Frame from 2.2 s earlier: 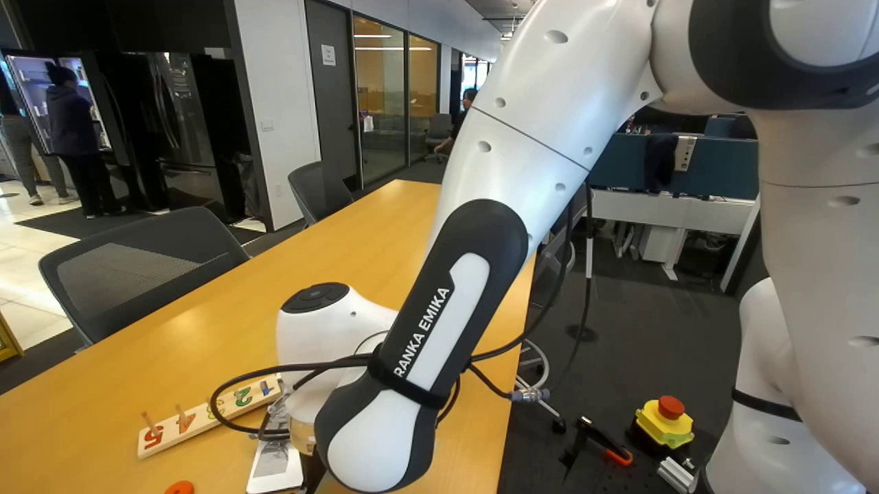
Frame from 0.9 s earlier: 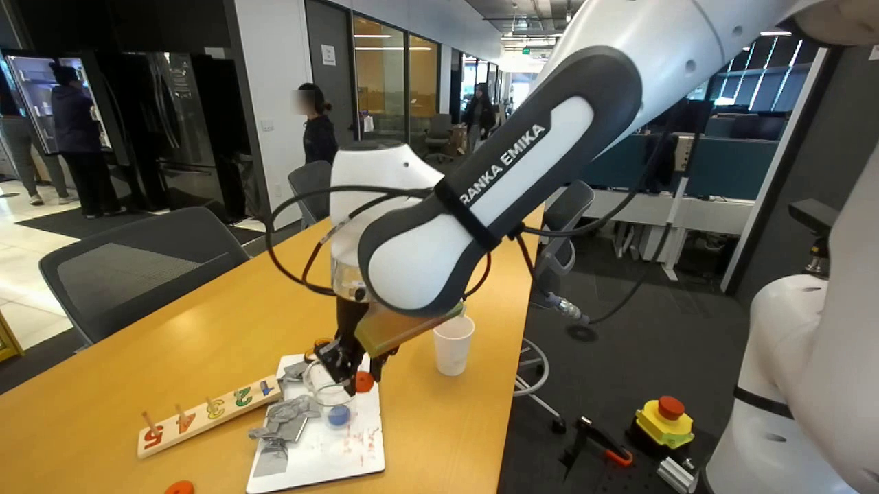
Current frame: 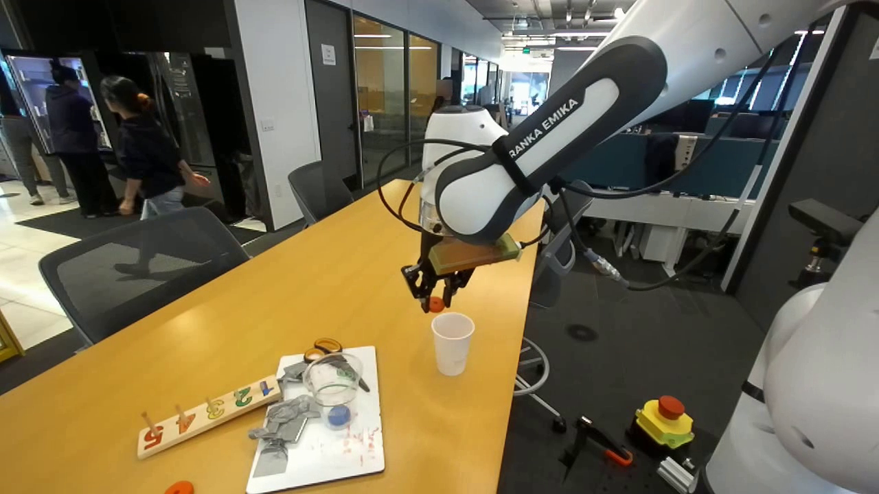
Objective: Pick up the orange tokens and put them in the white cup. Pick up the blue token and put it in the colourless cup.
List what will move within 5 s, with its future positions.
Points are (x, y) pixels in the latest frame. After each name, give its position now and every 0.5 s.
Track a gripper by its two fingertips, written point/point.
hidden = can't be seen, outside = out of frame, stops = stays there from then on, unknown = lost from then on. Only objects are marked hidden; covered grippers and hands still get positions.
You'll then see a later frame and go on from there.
orange token: (435, 305) (452, 320) hidden hidden hidden hidden hidden hidden hidden hidden hidden
gripper: (445, 304)/(427, 309) (462, 319)/(445, 325) (467, 325)/(449, 330) (463, 314)/(425, 325) (402, 316)/(361, 334) (334, 347)/(293, 380) (276, 374)/(237, 417) (253, 410)/(219, 458) (227, 431)/(195, 482) (206, 450)/outside (195, 456)/outside

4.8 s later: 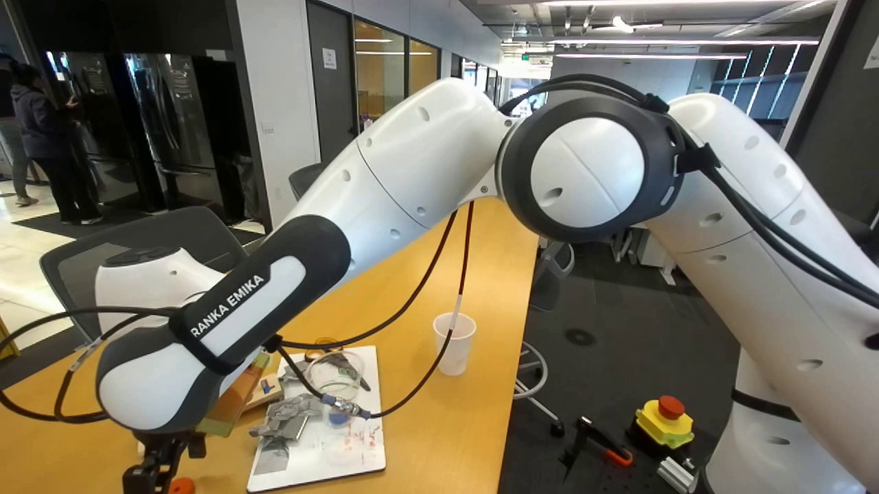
orange token: (180, 490) (180, 490) (180, 490) (181, 487) (196, 450) (211, 412) (252, 369) (332, 317) (394, 300) (421, 305) (436, 307)
gripper: (197, 456)/outside (194, 457)/outside (195, 458)/outside (195, 463)/outside (192, 472)/outside (201, 438)/(186, 462) (258, 347)/(242, 363) (341, 299)/(328, 312) (406, 293)/(394, 303) (429, 304)/(417, 314) (444, 304)/(431, 313)

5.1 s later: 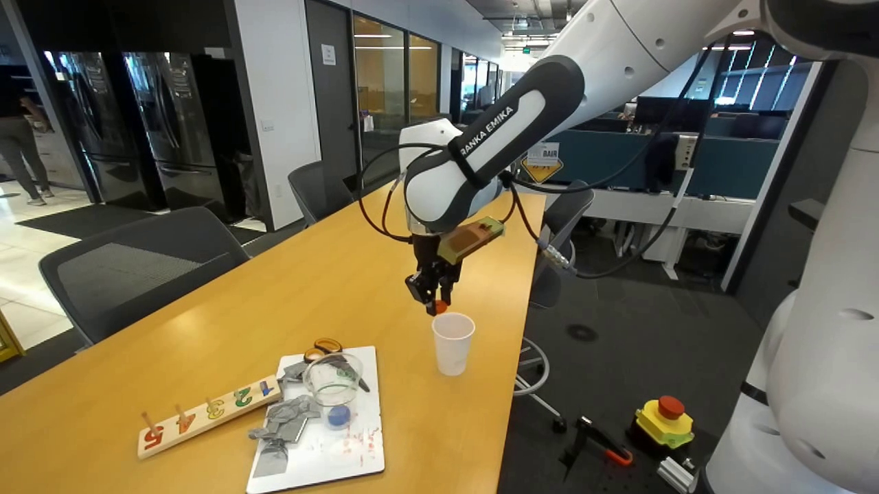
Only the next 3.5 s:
gripper: (446, 303)/(433, 313) (457, 309)/(444, 318) (467, 309)/(446, 324) (476, 298)/(447, 318) (509, 270)/(476, 287) (578, 263)/(545, 282) (643, 267)/(612, 288) (646, 269)/(615, 291)

